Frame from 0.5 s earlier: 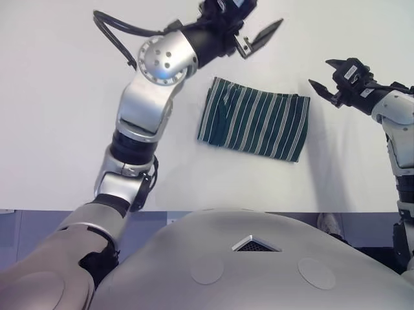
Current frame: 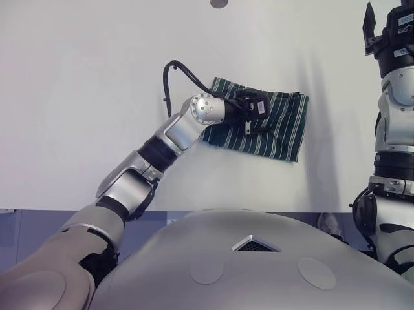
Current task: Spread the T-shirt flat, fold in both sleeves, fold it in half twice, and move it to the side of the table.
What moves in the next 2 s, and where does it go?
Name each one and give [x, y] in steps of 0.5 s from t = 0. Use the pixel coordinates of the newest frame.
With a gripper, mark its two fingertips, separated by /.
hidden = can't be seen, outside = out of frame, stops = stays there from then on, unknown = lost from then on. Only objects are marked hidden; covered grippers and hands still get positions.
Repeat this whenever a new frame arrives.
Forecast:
folded green striped T-shirt: [254, 121] [160, 46] [143, 50] [126, 53] [113, 55]
left gripper: [272, 129]/[269, 96] [162, 29]/[137, 23] [183, 19]/[153, 15] [205, 8]/[169, 7] [222, 0]/[181, 0]
right gripper: [369, 2]/[408, 0] [378, 0]/[413, 0] [355, 0]/[389, 0] [332, 0]/[364, 0] [314, 1]/[343, 0]

